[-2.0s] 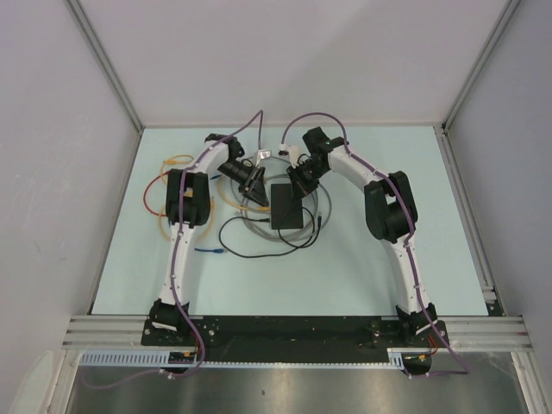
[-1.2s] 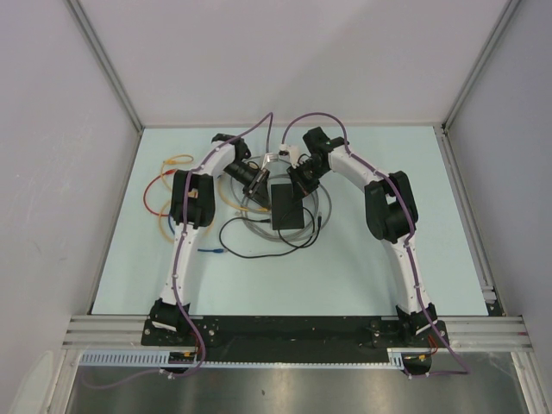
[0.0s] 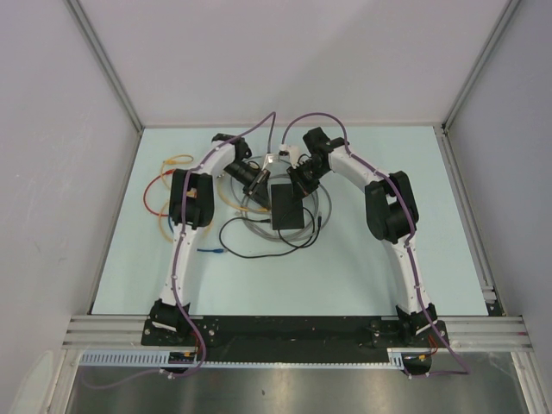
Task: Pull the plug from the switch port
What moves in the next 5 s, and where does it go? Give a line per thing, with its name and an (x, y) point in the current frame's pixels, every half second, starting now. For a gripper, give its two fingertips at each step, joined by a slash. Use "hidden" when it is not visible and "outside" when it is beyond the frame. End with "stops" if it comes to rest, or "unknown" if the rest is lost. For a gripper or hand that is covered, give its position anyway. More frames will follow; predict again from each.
yellow ethernet cable: (216, 203) (215, 203) (215, 202) (217, 196) (217, 196) (215, 196) (208, 199) (202, 203) stops
robot's left gripper: (269, 210)/(270, 210) (268, 209)/(269, 209) (265, 204)/(266, 205) (232, 157)/(242, 162) (212, 178)/(220, 180) (210, 191)/(210, 191) (188, 193)/(188, 193) (198, 182)/(208, 185) (256, 175)/(263, 179) (263, 197)/(268, 198) (267, 210)/(270, 210)

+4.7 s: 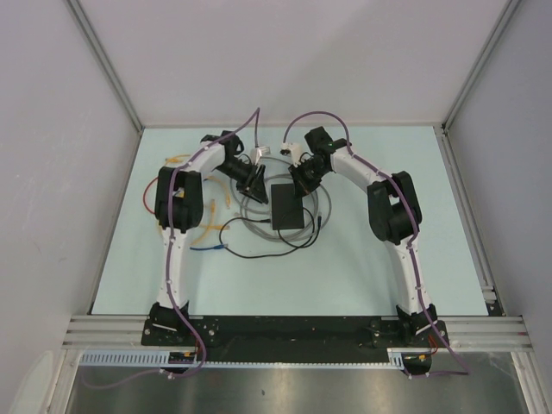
robot's left gripper: (264, 201)/(268, 202) (268, 212)/(272, 211) (269, 213)/(271, 213) (270, 213)/(271, 213) (271, 213)/(271, 213) (272, 217)/(272, 217) (270, 220)/(270, 220) (265, 222)/(265, 222) (258, 207)/(259, 207) (250, 172)/(257, 176) (252, 205)/(258, 206)
robot's right gripper: (297, 199)/(297, 199) (297, 199)/(297, 199) (297, 199)/(297, 199) (297, 199)/(297, 199) (297, 200)/(297, 200) (298, 204)/(298, 204) (293, 208)/(293, 208) (289, 210)/(289, 210) stops

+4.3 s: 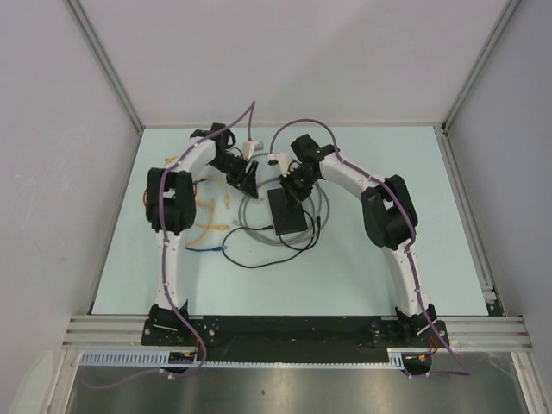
robot's left gripper: (251, 194)/(257, 197) (252, 190)/(260, 193) (256, 208)/(261, 208) (263, 219)/(267, 218) (268, 224)/(271, 223) stops

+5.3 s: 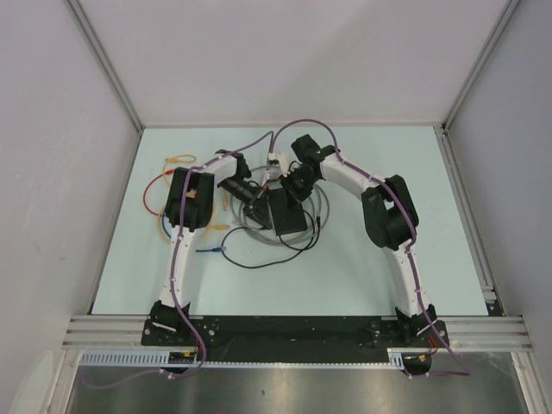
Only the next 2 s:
black ethernet cable: (272, 241) (268, 240) (262, 238) (258, 240) (253, 241)
robot's left gripper: (271, 227)/(271, 227) (266, 231)/(266, 231) (250, 211)/(250, 211) (198, 184)/(198, 184) (198, 162)/(219, 178)
robot's right gripper: (290, 210)/(290, 210) (290, 210)/(290, 210) (290, 206)/(290, 206) (290, 206)/(290, 206) (301, 185)/(310, 179)

